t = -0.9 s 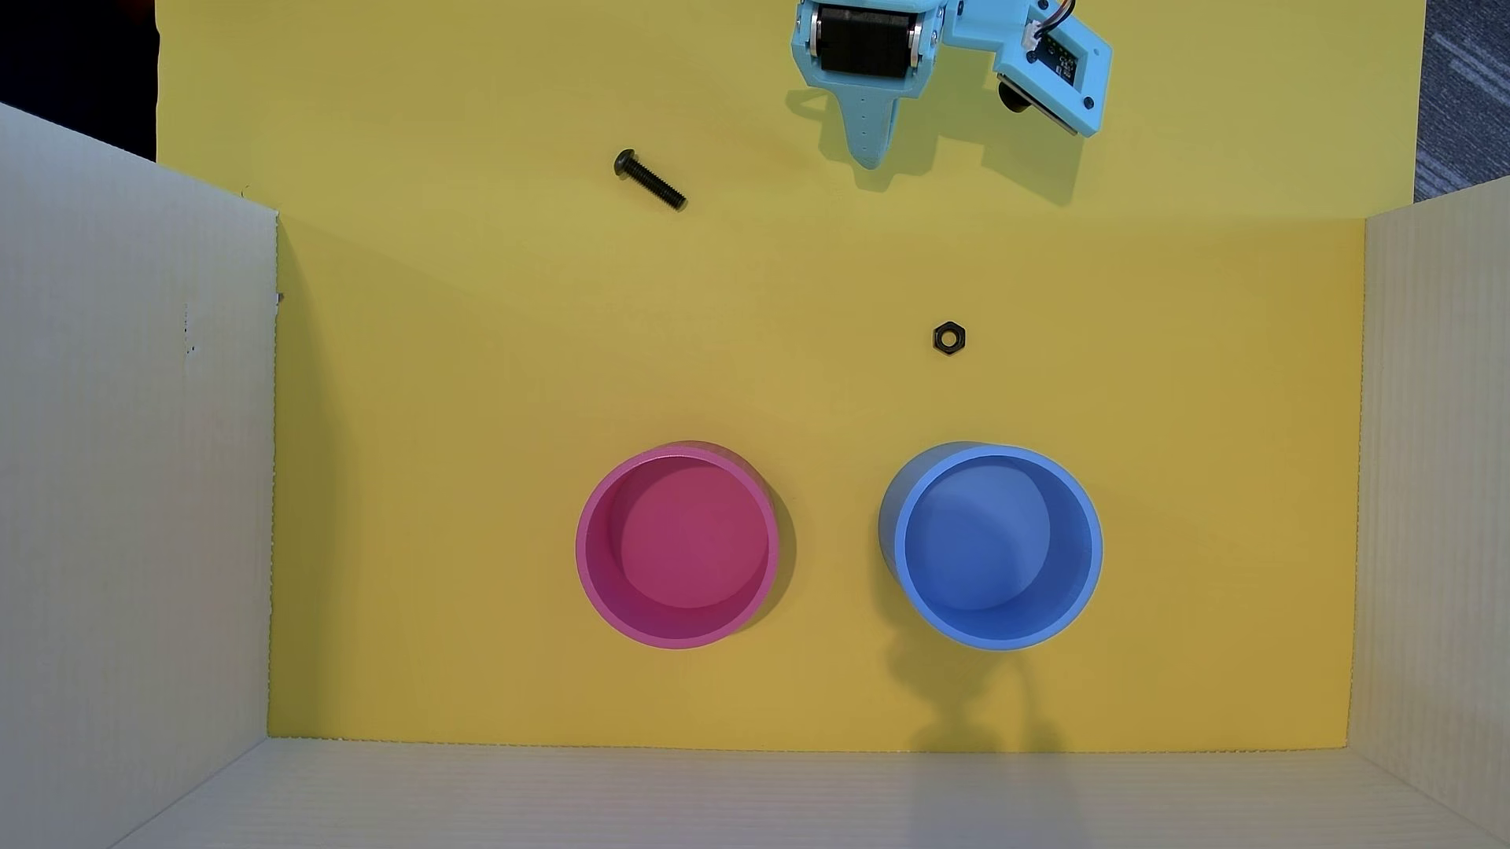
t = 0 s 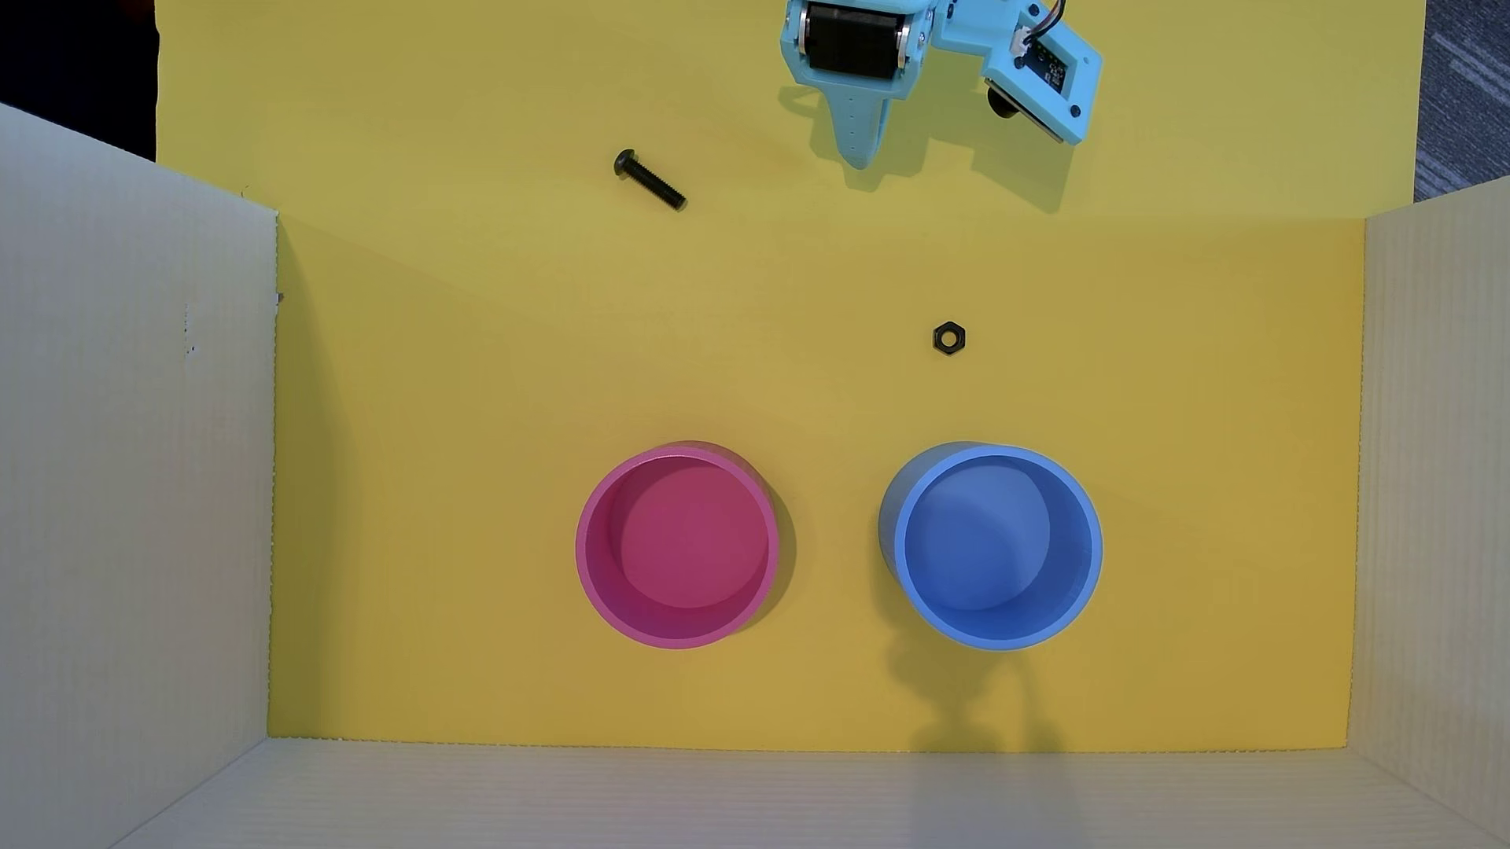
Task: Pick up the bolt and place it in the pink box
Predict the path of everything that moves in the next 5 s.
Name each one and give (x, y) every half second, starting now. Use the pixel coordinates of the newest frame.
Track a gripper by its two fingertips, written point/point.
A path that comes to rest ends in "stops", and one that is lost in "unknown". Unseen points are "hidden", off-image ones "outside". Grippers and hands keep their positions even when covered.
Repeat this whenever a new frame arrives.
black bolt: (649, 179) (649, 179) (649, 179) (649, 179) (649, 179) (649, 179) (649, 179) (649, 179) (649, 179) (647, 205) (642, 270)
gripper: (846, 168)/(846, 167) (846, 168)/(846, 167) (839, 187)/(839, 187) (819, 183)/(819, 182) (681, 172)/(681, 171) (563, 77)/(565, 76) (587, 85)/(608, 46) (665, 99)/(678, 53) (650, 148)/(663, 102) (641, 185)/(643, 175) (601, 257)/(604, 251)

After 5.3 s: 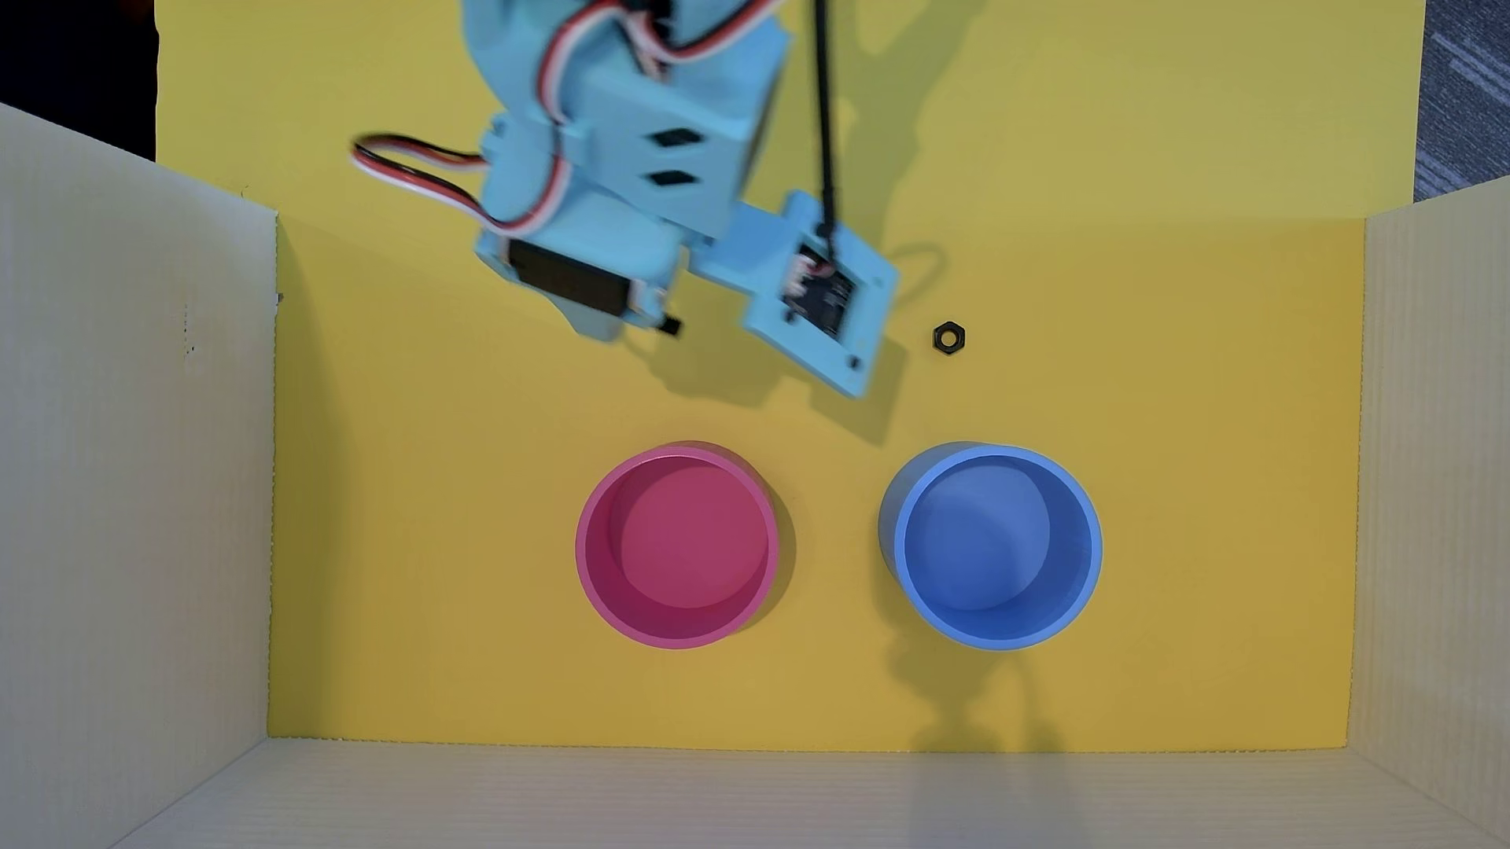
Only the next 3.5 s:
black bolt: (639, 309) hidden hidden hidden (729, 526) stops
gripper: (617, 315)/(619, 308) (670, 483)/(672, 476) (701, 562)/(703, 555) (706, 529)/(707, 525) (818, 243)/(818, 241) (843, 171)/(843, 169) (836, 178)/(836, 177) (853, 161)/(853, 160)

